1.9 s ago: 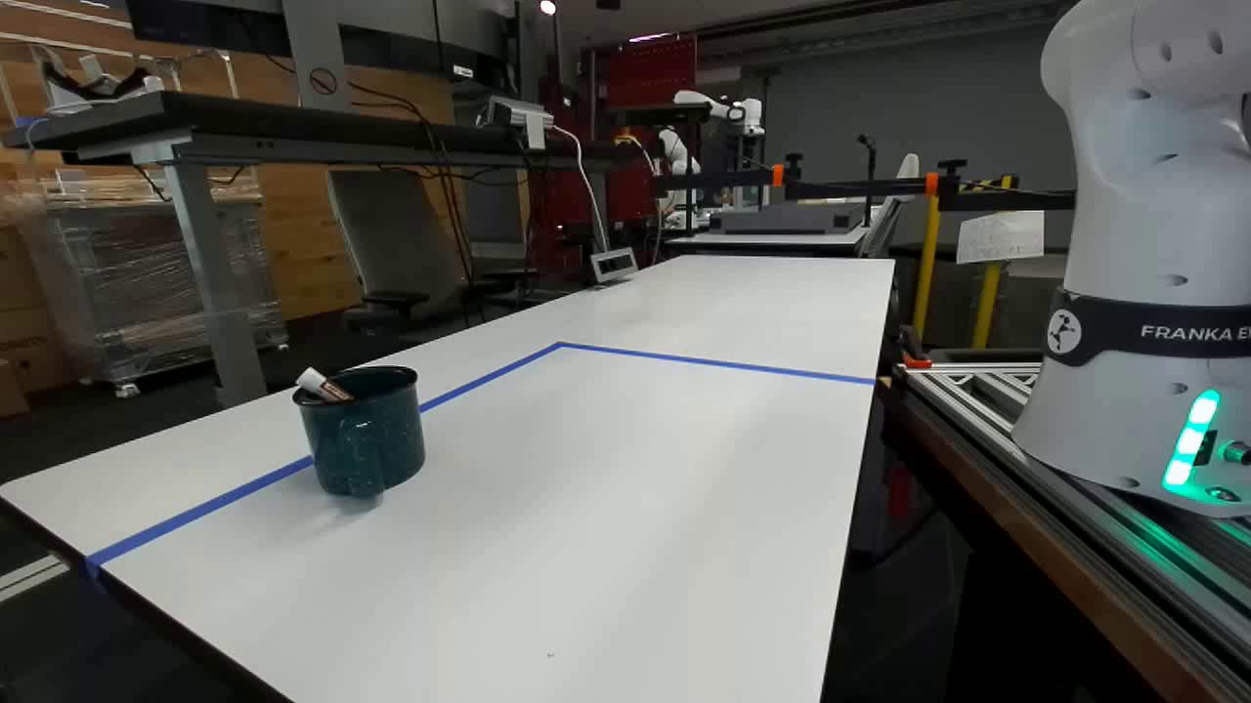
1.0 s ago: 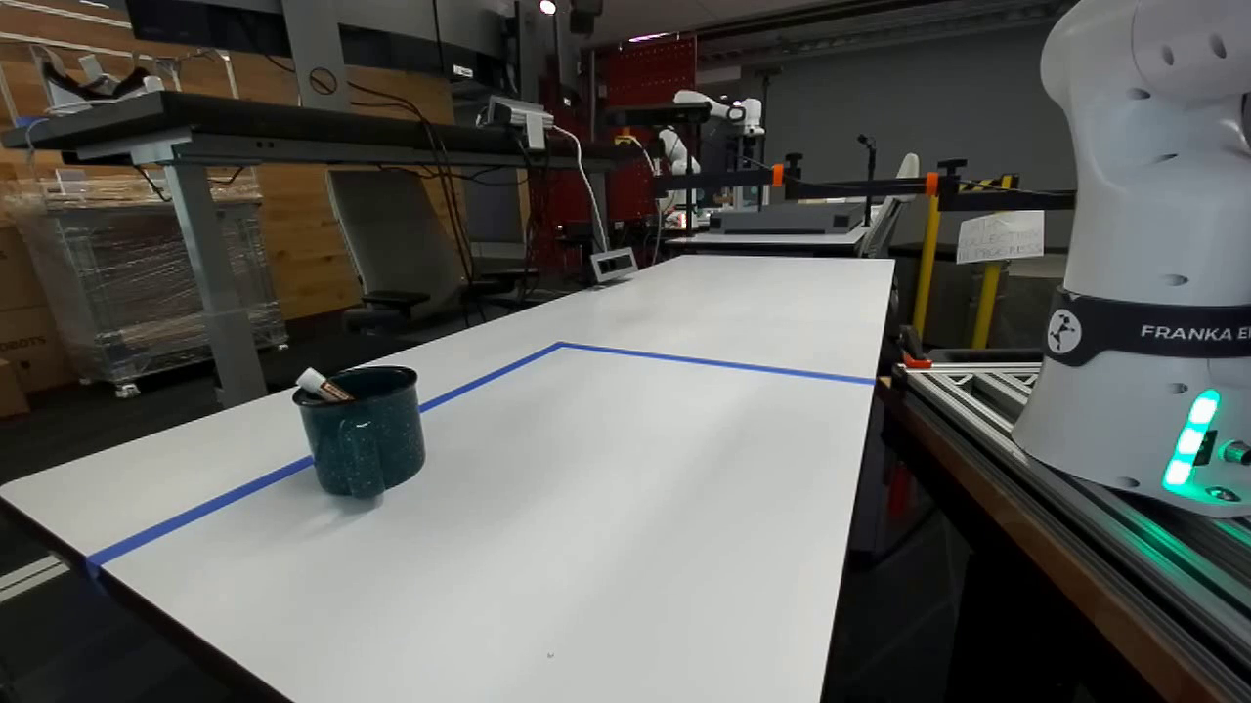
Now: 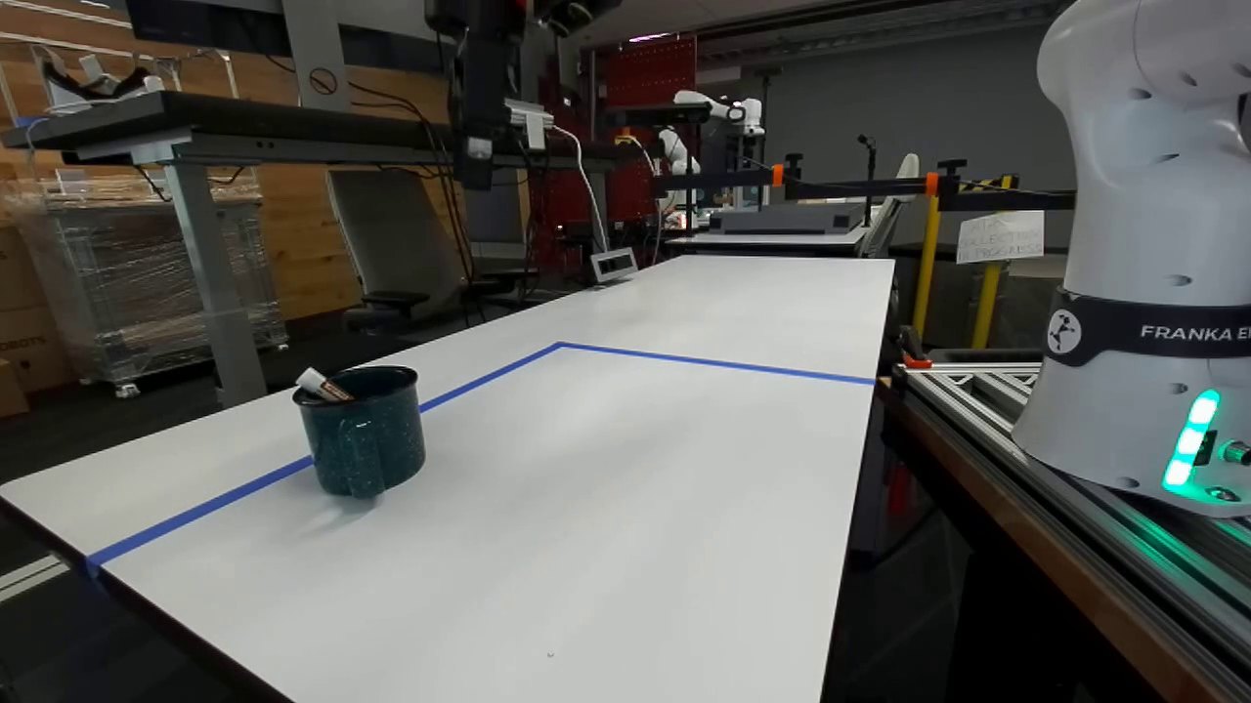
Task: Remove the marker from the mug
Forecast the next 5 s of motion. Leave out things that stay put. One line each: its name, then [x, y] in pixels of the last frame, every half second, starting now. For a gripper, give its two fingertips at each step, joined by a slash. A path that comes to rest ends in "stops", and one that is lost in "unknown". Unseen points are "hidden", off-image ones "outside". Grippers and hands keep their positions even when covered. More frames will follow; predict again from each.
gripper: [465, 181]/[479, 191] [435, 235]/[440, 248] [405, 277]/[403, 294] [377, 309]/[373, 323] [364, 334]/[359, 350] [352, 353]/[346, 369] [352, 364]/[343, 379] [345, 371]/[335, 386] [344, 385]/[333, 400] [334, 401]/[329, 409] [329, 399]/[323, 407]

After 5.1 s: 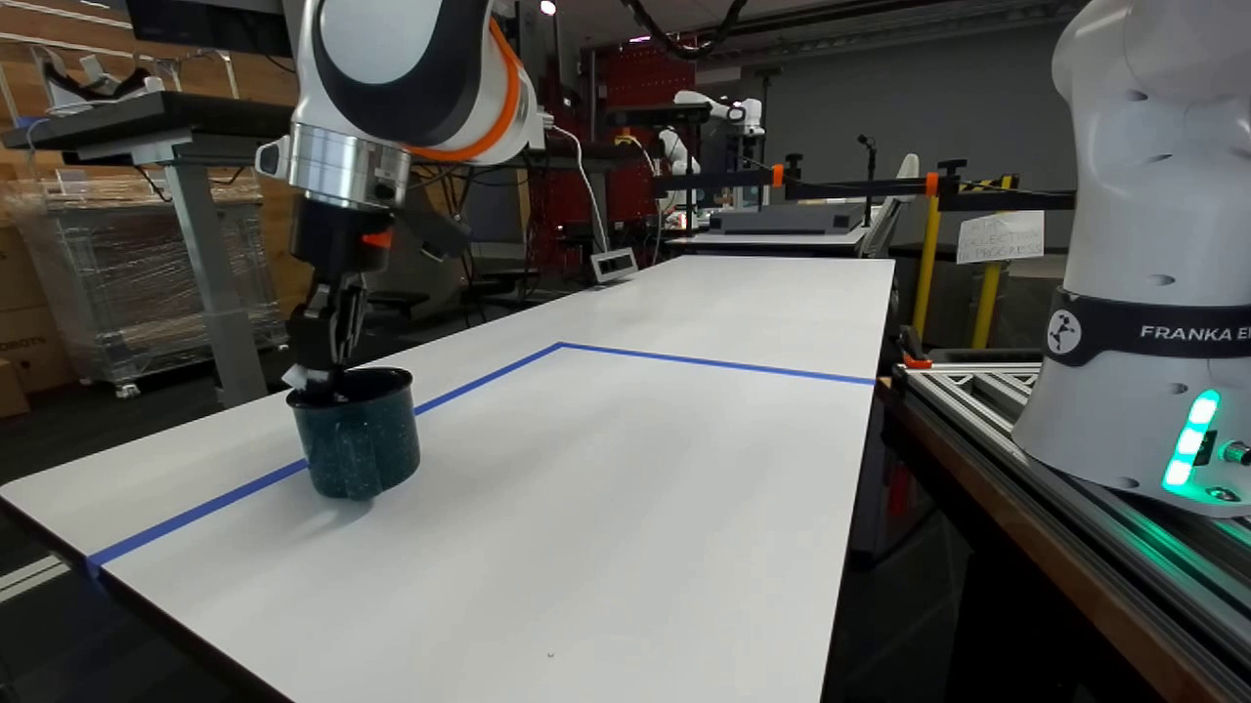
marker with orange cap: [342, 416] [333, 329] [436, 248] [528, 284] [560, 346] [563, 394] [556, 406] [545, 403] [548, 393] [553, 381] [560, 370]
gripper: [327, 396]/[321, 403] [313, 314]/[306, 319] [421, 238]/[415, 238] [516, 274]/[510, 276] [545, 336]/[540, 340] [548, 385]/[543, 391] [537, 401]/[532, 408] [515, 383]/[508, 401] [507, 337]/[487, 361] [541, 259]/[504, 262] [584, 232]/[538, 241]

